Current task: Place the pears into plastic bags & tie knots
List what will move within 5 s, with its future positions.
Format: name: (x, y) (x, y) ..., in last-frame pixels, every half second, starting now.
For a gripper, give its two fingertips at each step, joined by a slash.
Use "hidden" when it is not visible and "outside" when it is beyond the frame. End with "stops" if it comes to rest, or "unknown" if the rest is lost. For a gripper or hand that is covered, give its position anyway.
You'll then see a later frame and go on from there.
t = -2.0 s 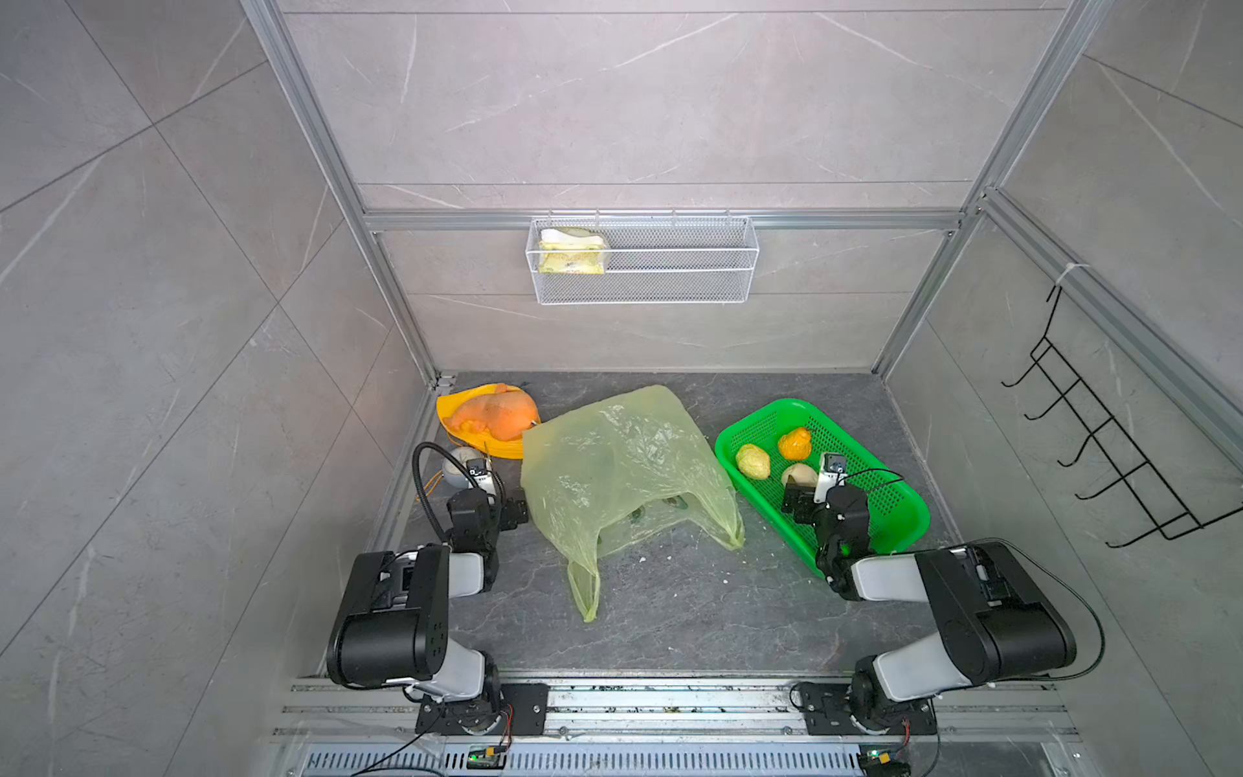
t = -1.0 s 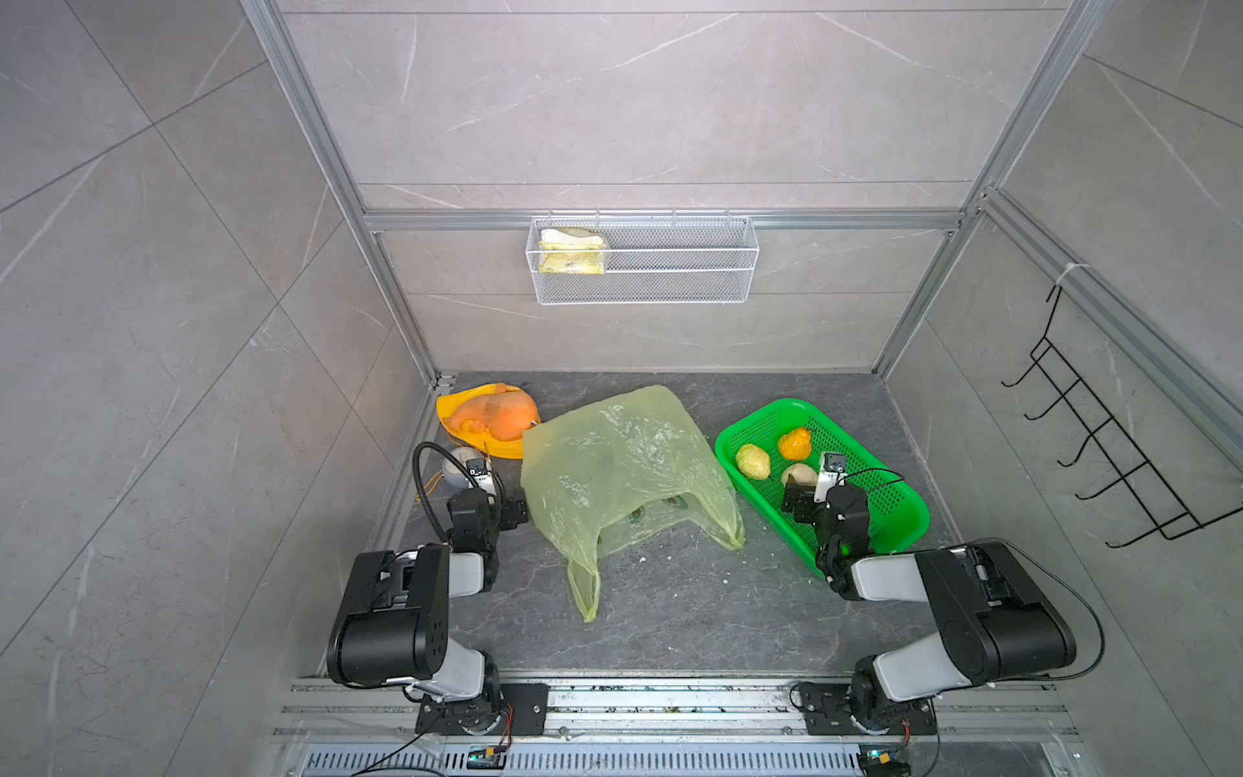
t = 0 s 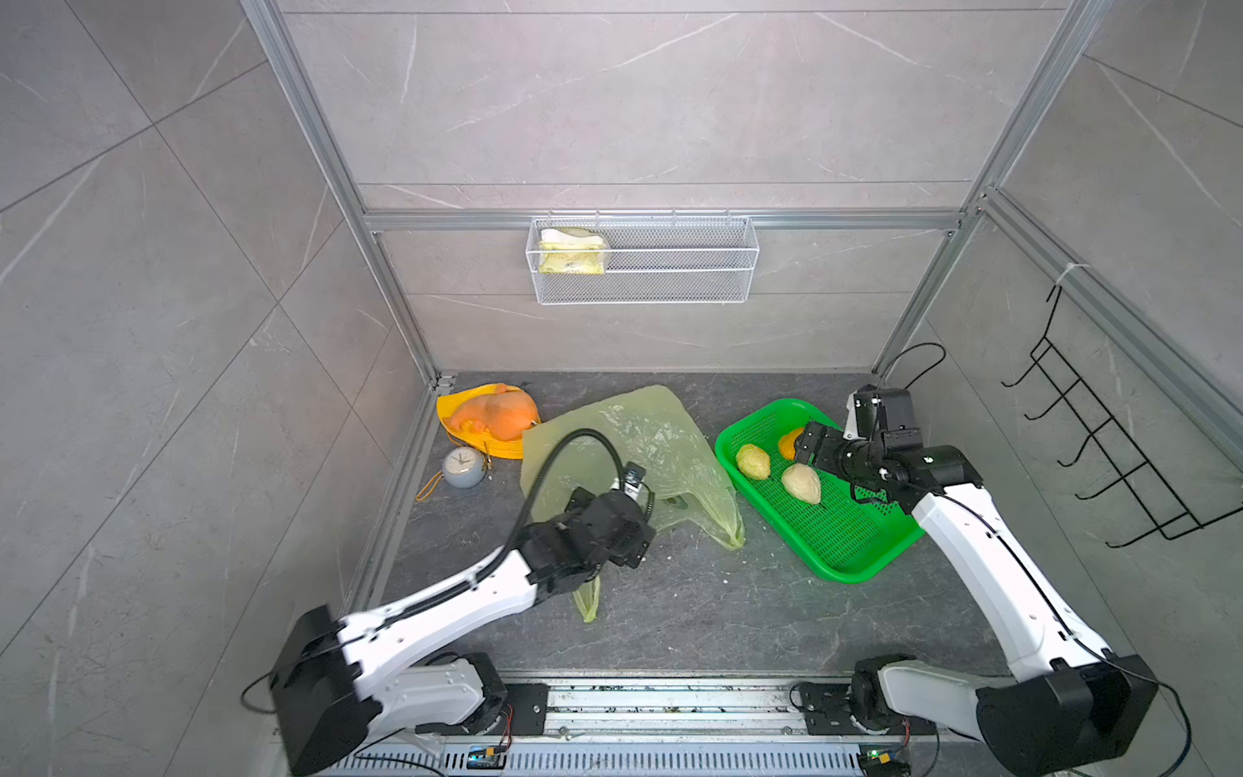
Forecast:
translucent green plastic bag: (625, 478) (625, 478) (643, 478) (654, 492) stops
robot's left gripper: (591, 499)/(639, 525) (596, 488)/(626, 515) (621, 473)/(622, 473) (618, 471)/(619, 472) (620, 474)/(620, 474) (623, 477)/(623, 477) (624, 477)/(624, 477) (623, 480)/(624, 480) (622, 484)/(622, 484) stops
robot's right gripper: (797, 443)/(846, 462) (797, 455)/(846, 475) (816, 465)/(863, 491) (814, 463)/(858, 490) (807, 470)/(850, 496) (801, 470)/(843, 496) (800, 471)/(841, 497) (797, 476)/(836, 501) (788, 475)/(827, 500) (781, 489)/(814, 509) (786, 469)/(813, 483)

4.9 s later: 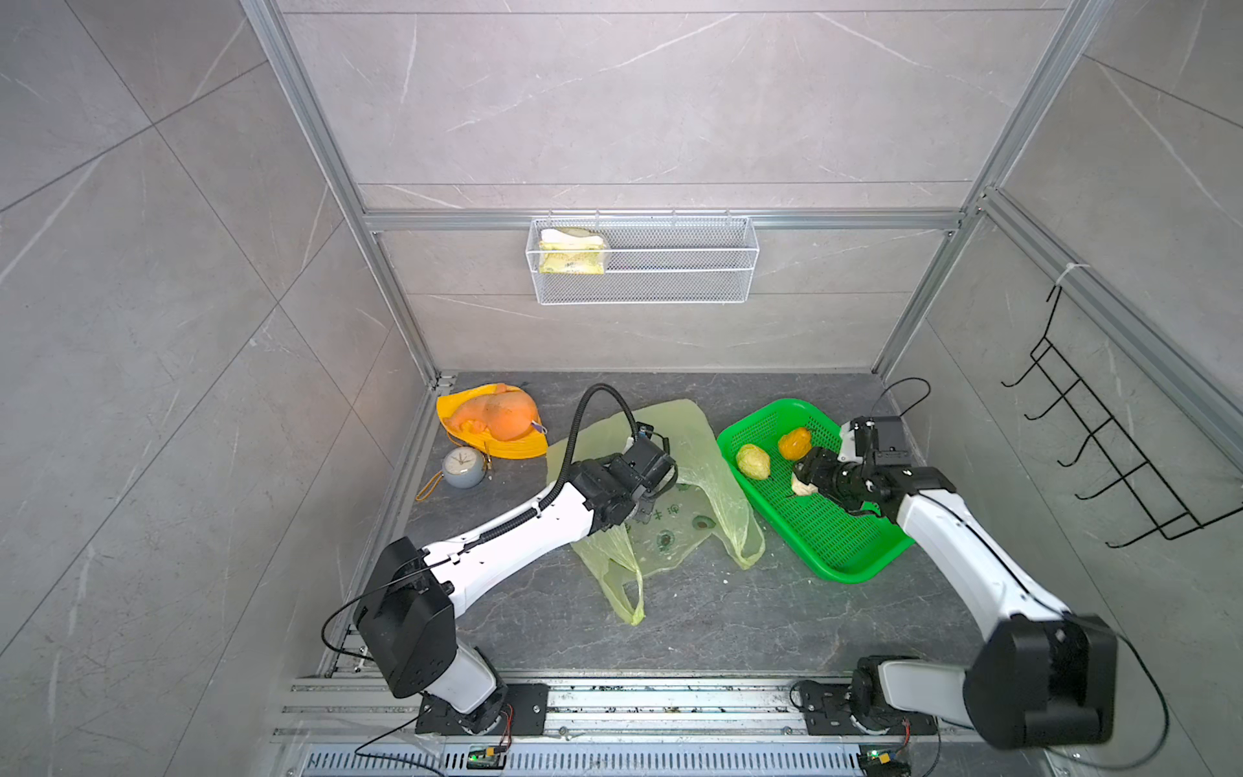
beige pear: (806, 480) (721, 573) hidden hidden hidden hidden hidden hidden hidden hidden hidden
yellow pear: (754, 460) (754, 460) (754, 460) (754, 460) (754, 460) (755, 463) (766, 464) (687, 523) hidden hidden hidden
robot's right gripper: (794, 468)/(821, 485) (705, 572)/(731, 573) (636, 515)/(682, 514) (769, 460)/(816, 479) (742, 459)/(784, 475) (738, 461)/(764, 471) (757, 467)/(782, 477) (679, 542)/(708, 544) (718, 487)/(761, 493) (784, 442)/(825, 467) (773, 445)/(806, 465)

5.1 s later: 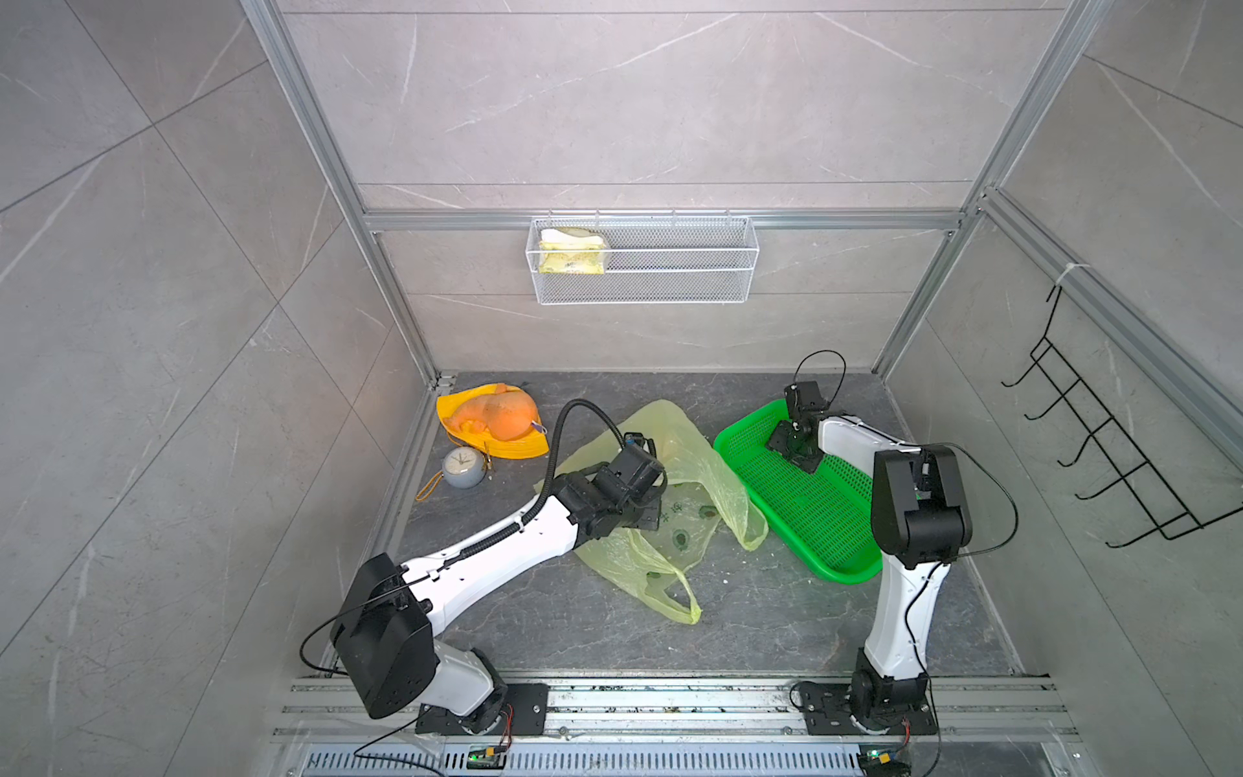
translucent green plastic bag: (656, 501) (656, 501) (651, 501) (651, 501) (649, 501) (645, 501) (649, 497) (647, 507) (653, 492) (659, 477) (665, 472)
orange pear: hidden (798, 456) (721, 544) hidden hidden hidden (672, 499) (672, 497) (671, 496) (670, 496) (661, 519)
robot's left gripper: (642, 504)/(643, 504) (642, 505)/(643, 505) (645, 501)/(645, 501) (644, 500)/(644, 500) (643, 502)/(644, 502) (643, 501)/(643, 501) (614, 431)/(637, 428) (581, 508)/(613, 510) (627, 546)/(667, 562) (628, 526)/(629, 527) (645, 410)/(646, 410)
robot's right gripper: (775, 445)/(802, 461) (780, 460)/(804, 473) (703, 556)/(727, 558) (679, 536)/(718, 536) (714, 538)/(763, 532) (726, 536)/(728, 535) (715, 480)/(716, 480) (705, 470)/(707, 470) (703, 462)/(705, 462) (712, 444)/(714, 444) (723, 388)/(737, 392)

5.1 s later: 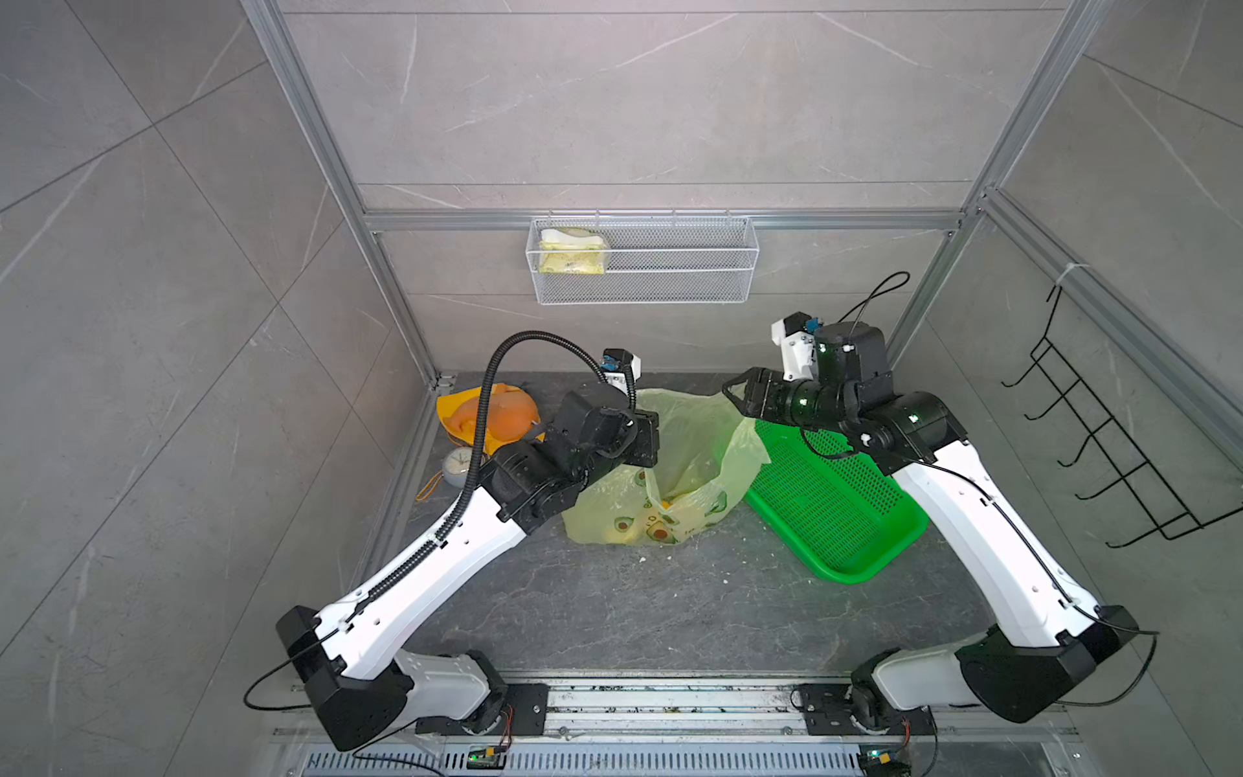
robot's left gripper: (651, 418)/(651, 418) (656, 393)/(656, 393) (661, 392)/(665, 392) (634, 378)/(682, 380) (561, 413)/(618, 424) (587, 422)/(641, 445) (610, 377)/(659, 402) (636, 420)/(636, 420) (643, 420)/(644, 420) (644, 419)/(653, 424) (592, 404)/(639, 432)
robot's right gripper: (723, 388)/(749, 394) (698, 437)/(720, 424) (626, 454)/(652, 440) (630, 412)/(650, 405) (626, 399)/(627, 398) (630, 388)/(632, 388) (630, 395)/(631, 395) (639, 385)/(660, 376) (638, 389)/(668, 374) (631, 372)/(633, 371) (634, 379)/(635, 378)

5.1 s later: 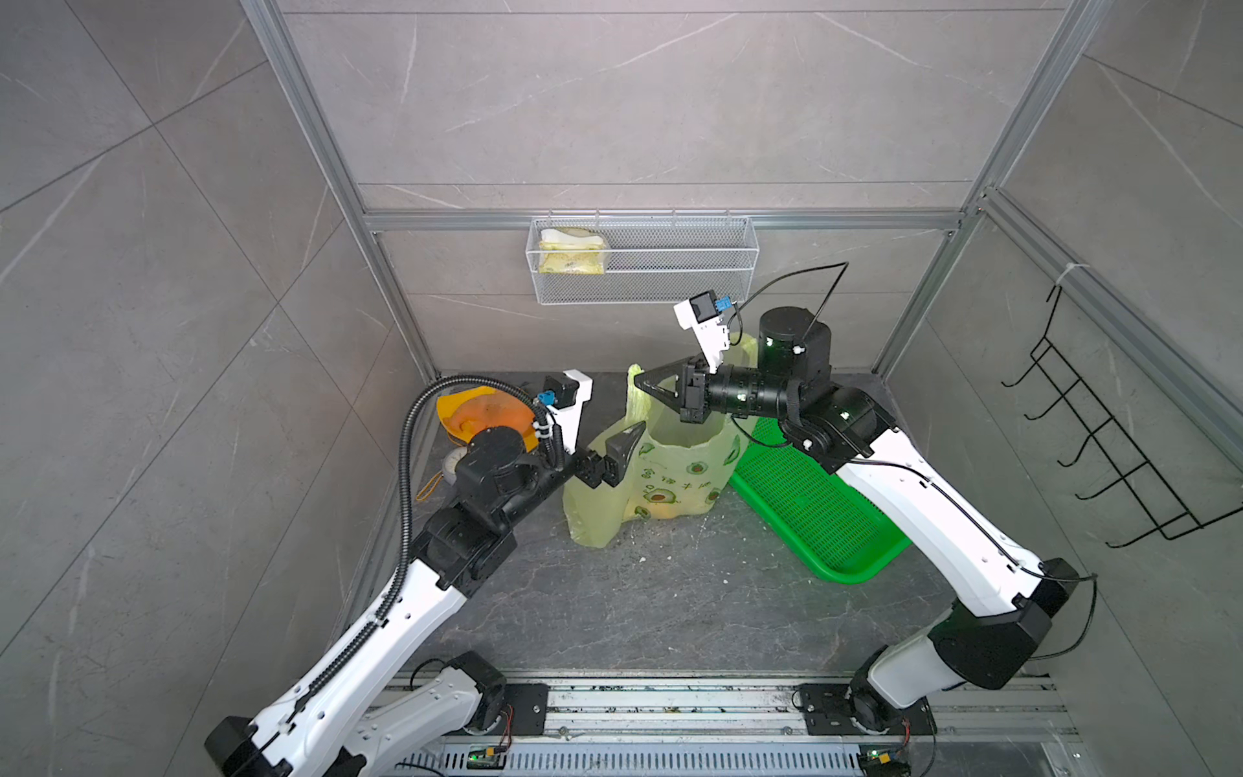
translucent green plastic bag: (656, 456) (653, 462) (655, 463) (654, 464) (651, 464) (654, 462) (659, 467) (657, 483) stops
beige pear: (688, 501) (688, 509) (690, 510) (691, 509) (690, 511) (694, 508) (704, 506) stops
orange pear: (662, 505) (658, 516) (658, 517) (658, 518) (657, 520) (660, 515) (669, 513) (672, 528) stops
robot's left gripper: (596, 396)/(642, 424) (649, 405)/(661, 413) (652, 422)/(653, 422) (644, 430)/(644, 430) (644, 433)/(644, 433) (634, 426)/(634, 426) (627, 404)/(627, 404) (633, 412)/(633, 412) (637, 414)/(637, 414) (646, 418)/(646, 418) (654, 421)/(655, 421)
robot's right gripper: (635, 381)/(636, 380) (638, 376)/(639, 375) (724, 347)/(762, 354) (717, 382)/(759, 388) (724, 376)/(765, 384) (727, 361)/(729, 362) (705, 374)/(707, 375) (705, 378)/(742, 380) (734, 418)/(767, 418) (693, 401)/(714, 401) (683, 382)/(692, 384)

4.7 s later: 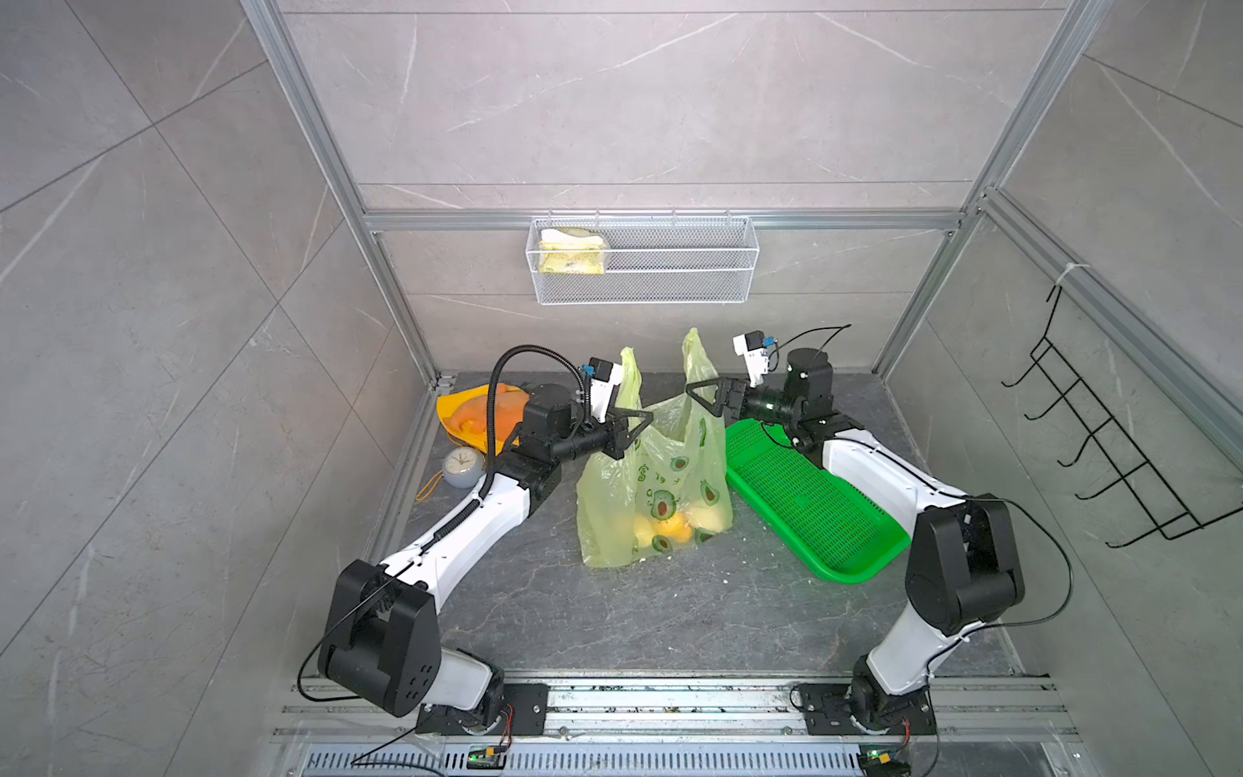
robot's right gripper: (687, 388)/(706, 388) (687, 385)/(688, 385) (701, 420)/(711, 414) (731, 425)/(755, 416) (779, 426)/(798, 423) (749, 423)/(761, 422) (698, 408)/(710, 402) (707, 409)/(720, 403) (755, 399)/(771, 389) (713, 401)/(726, 397) (677, 390)/(679, 390)

